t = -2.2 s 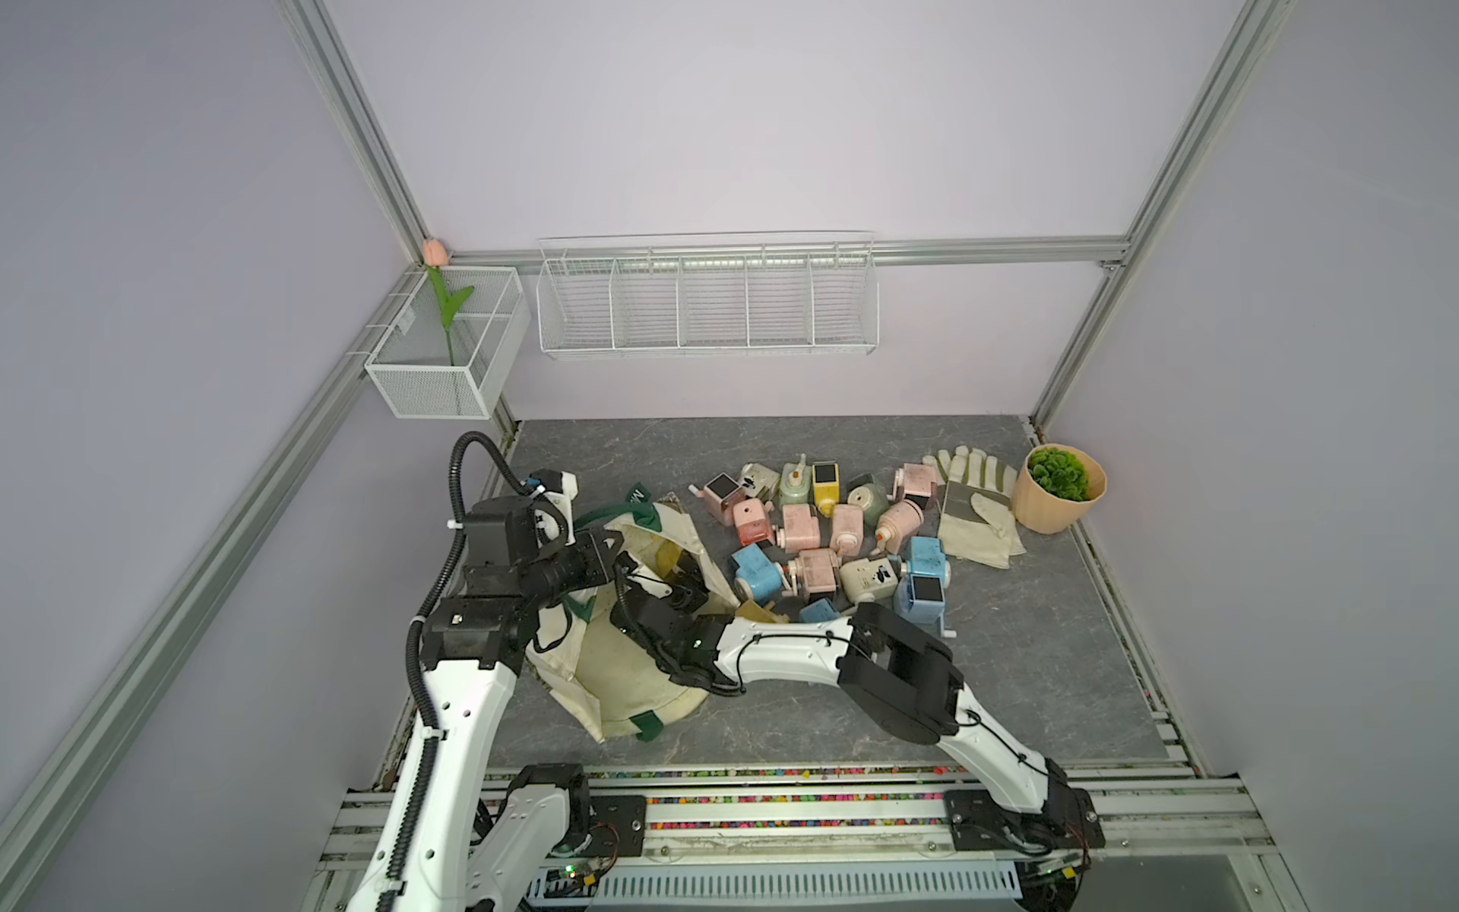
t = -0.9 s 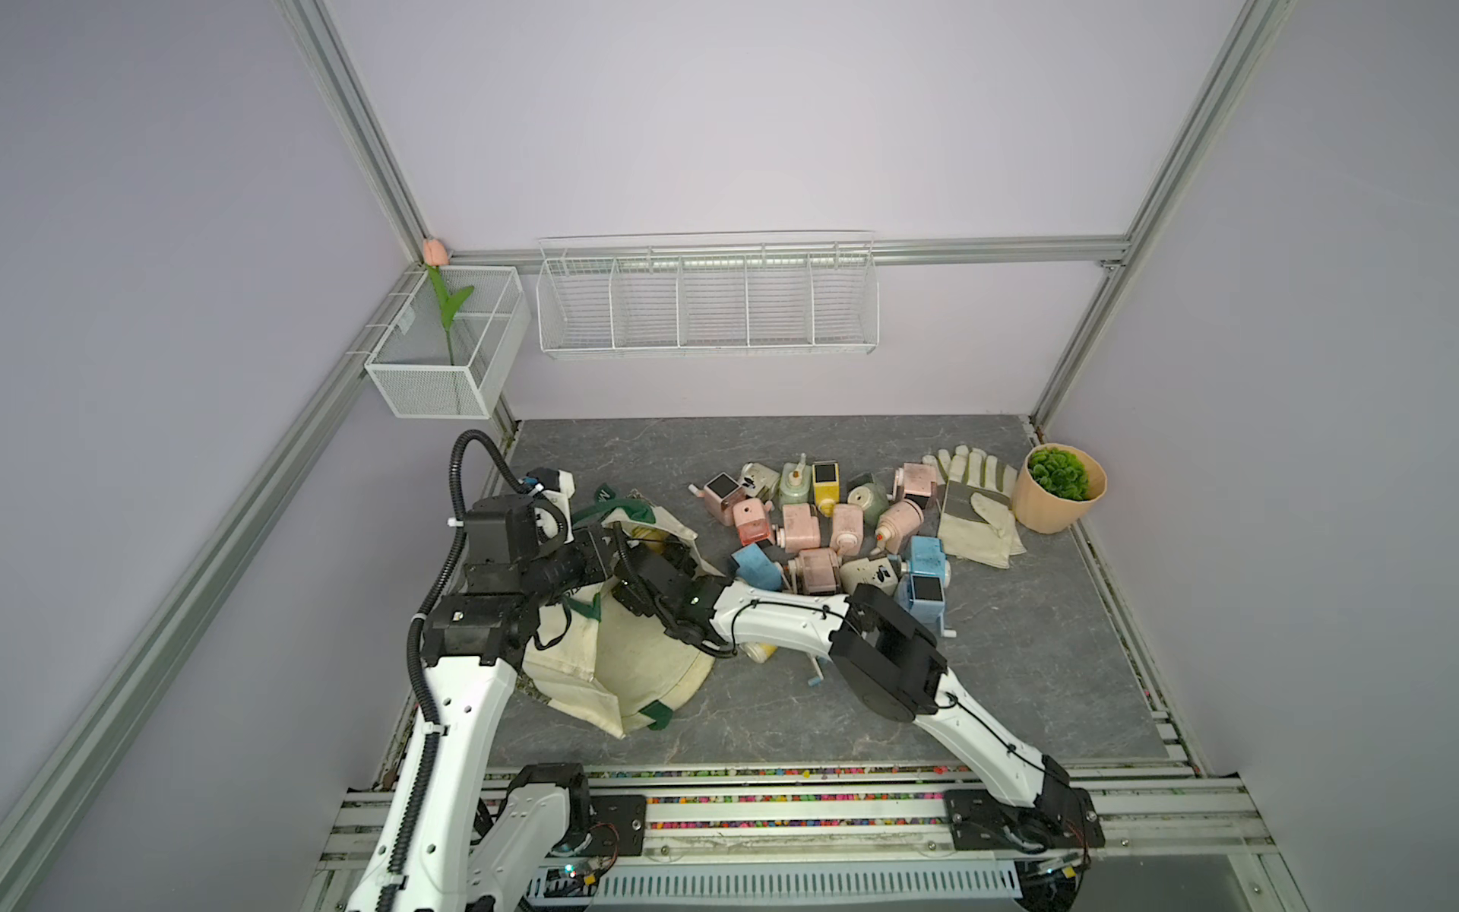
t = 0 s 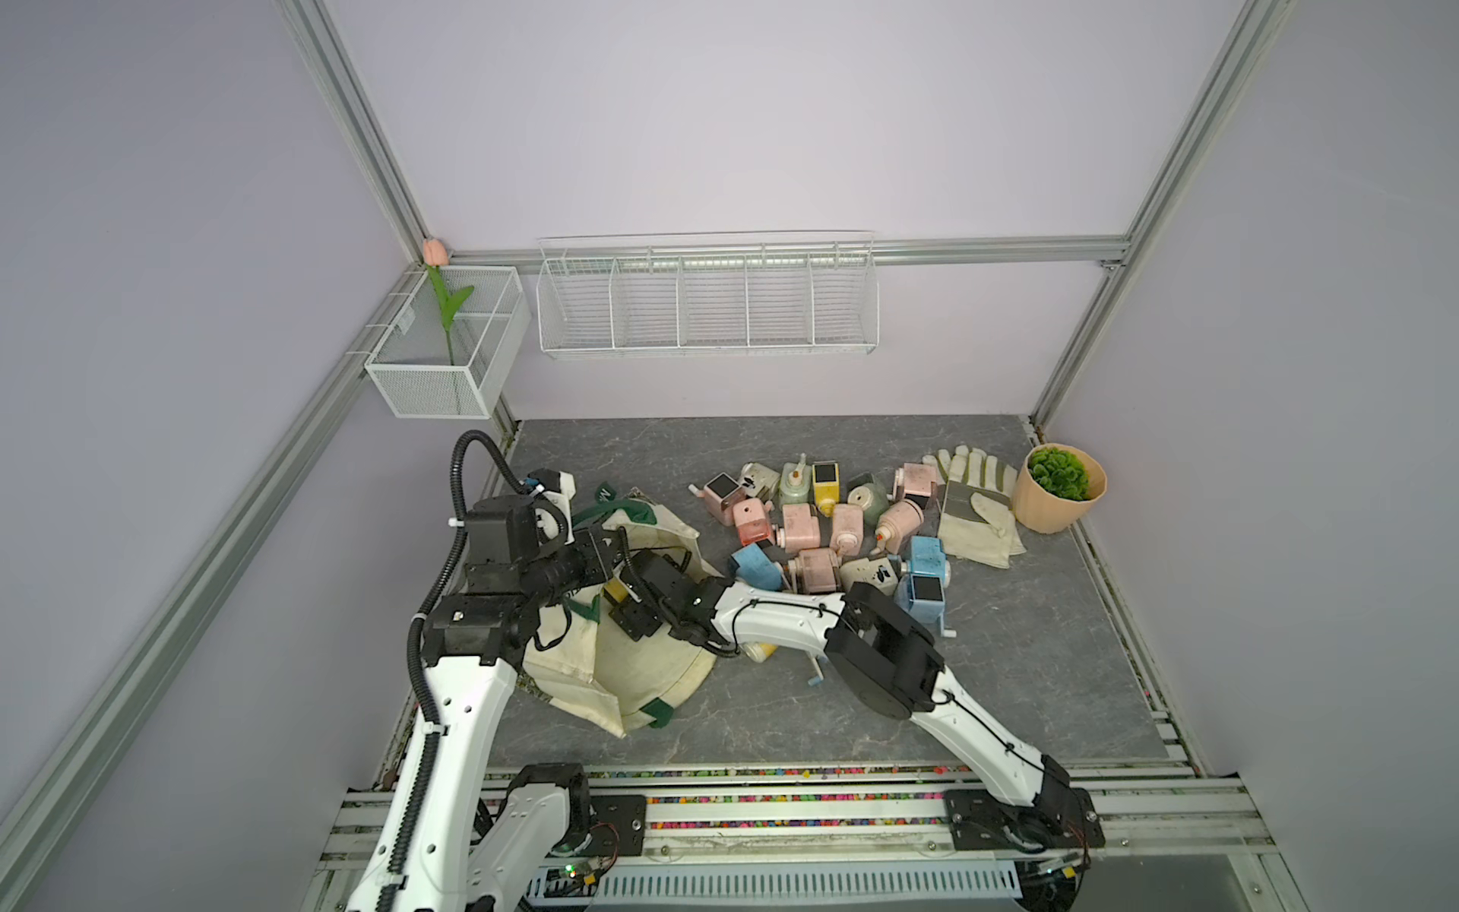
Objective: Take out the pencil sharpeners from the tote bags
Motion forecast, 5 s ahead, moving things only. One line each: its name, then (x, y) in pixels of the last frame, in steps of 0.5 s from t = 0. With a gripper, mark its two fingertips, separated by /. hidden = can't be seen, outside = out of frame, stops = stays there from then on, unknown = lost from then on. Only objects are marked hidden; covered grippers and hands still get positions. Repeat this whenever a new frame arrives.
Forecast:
cream tote bag with green handles: (629, 618) (631, 618) (633, 618) (643, 595) (651, 571) (644, 564) stops
yellow pencil sharpener: (620, 595) (631, 611) (645, 624) (711, 620) (794, 616) (872, 631) (879, 650) (872, 647) (868, 671) (869, 717) (875, 718)
robot's left gripper: (616, 537)/(616, 537) (620, 537)/(621, 537) (620, 536)/(621, 536) (627, 523)/(628, 523) (635, 489)/(636, 489) stops
robot's right gripper: (618, 611)/(652, 574) (633, 636)/(666, 596) (644, 654)/(672, 606) (713, 666)/(743, 614) (791, 635)/(835, 597) (870, 656)/(923, 640) (872, 675)/(923, 661) (855, 667)/(907, 654) (830, 653)/(885, 630) (726, 663)/(779, 632) (674, 648)/(725, 630)

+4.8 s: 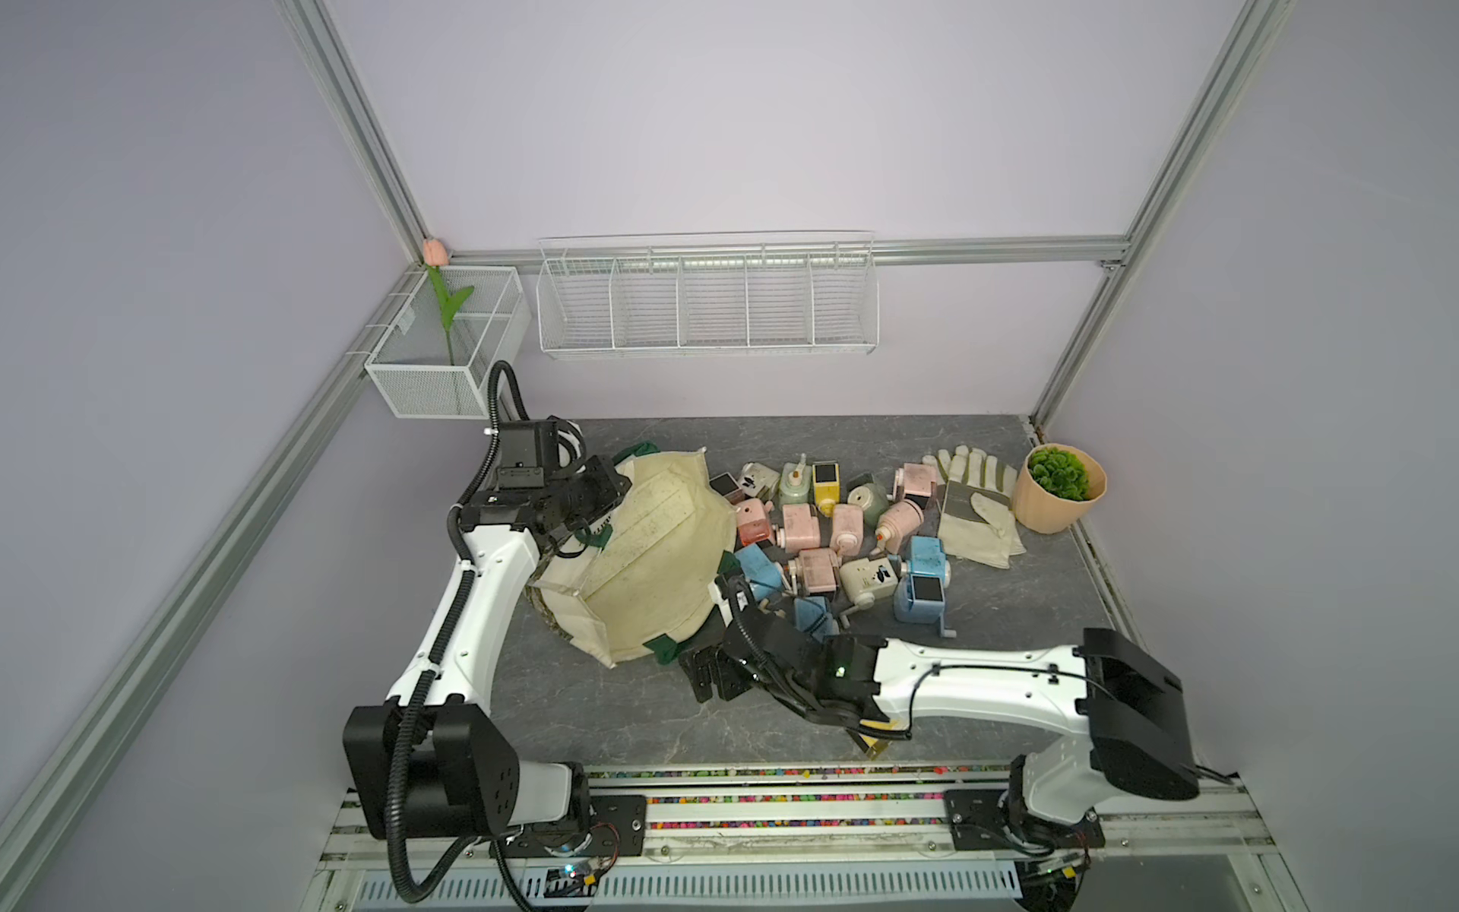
cream tote bag with green handles: (638, 556) (636, 558) (632, 551) (628, 535) (630, 527) (631, 524) (631, 524) (631, 524) (631, 523) (624, 506) (616, 490)
robot's left gripper: (628, 484)/(628, 484) (627, 483)/(628, 483) (587, 502)/(630, 474) (503, 503)/(565, 471) (510, 522)/(574, 496) (527, 604)/(571, 586) (563, 646)/(572, 640) (564, 621)/(568, 618) (579, 617)/(583, 614) (579, 604)/(593, 595) (549, 568)/(599, 555)
robot's right gripper: (680, 657)/(735, 631) (671, 627)/(708, 619) (674, 615)/(676, 615) (676, 546)/(677, 545) (666, 558)/(699, 551) (784, 538)/(832, 519) (874, 579)/(928, 560) (911, 582)/(972, 566) (917, 587)/(985, 574) (932, 582)/(998, 580) (966, 586)/(1023, 591)

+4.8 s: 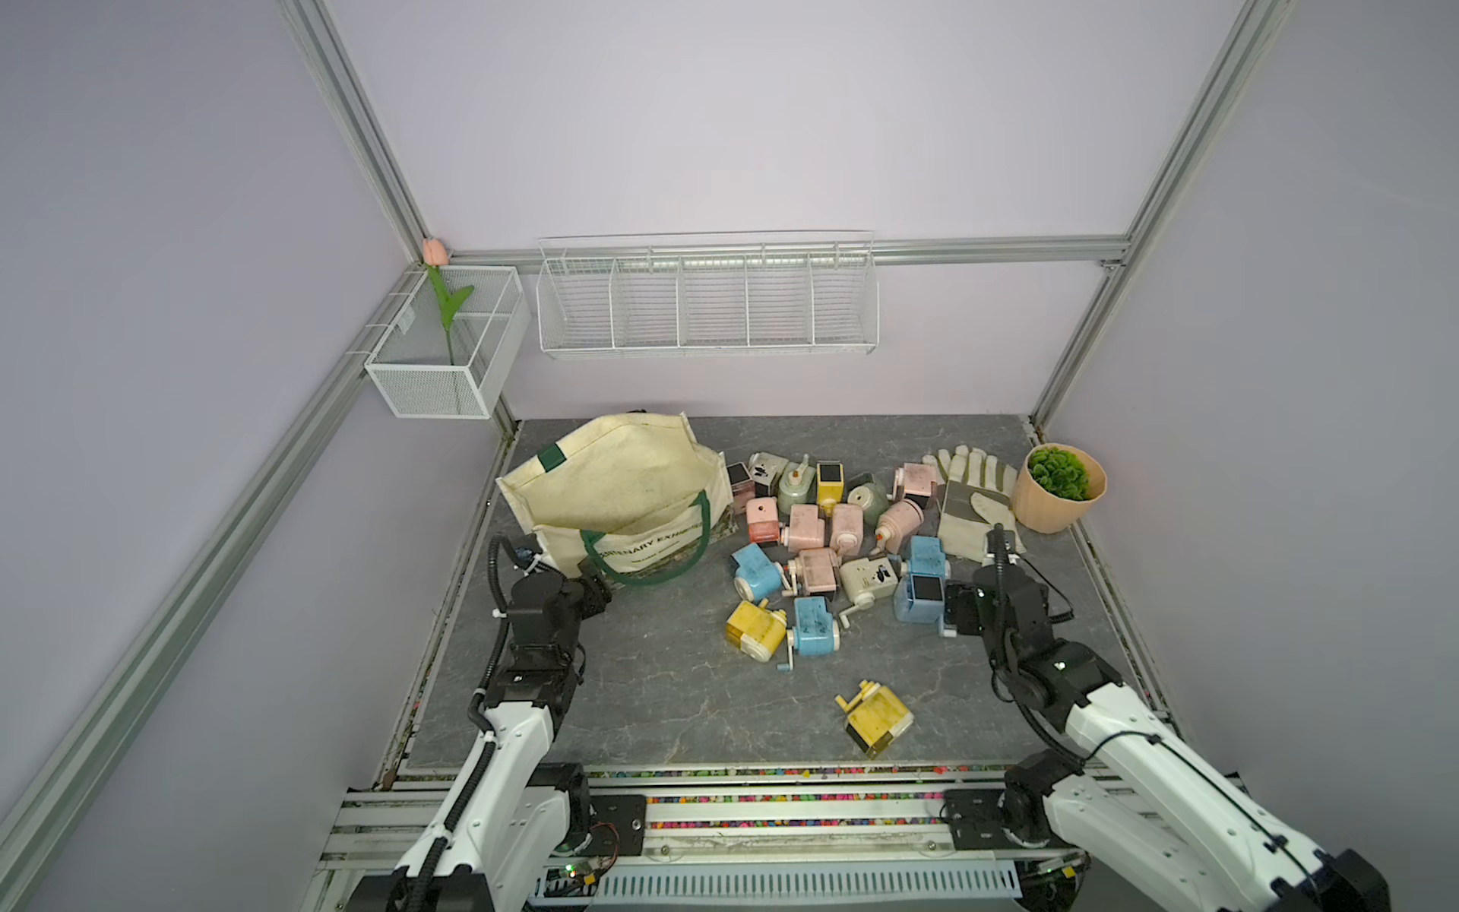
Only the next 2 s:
cream tote bag with green handles: (618, 495) (613, 483) (610, 471) stops
robot's left gripper: (553, 574)/(593, 558) (549, 565)/(600, 554) (556, 554)/(605, 544) (550, 541)/(604, 530) (550, 541)/(604, 530)
robot's right gripper: (957, 581)/(1016, 583) (953, 573)/(1008, 574) (954, 551)/(1007, 552) stops

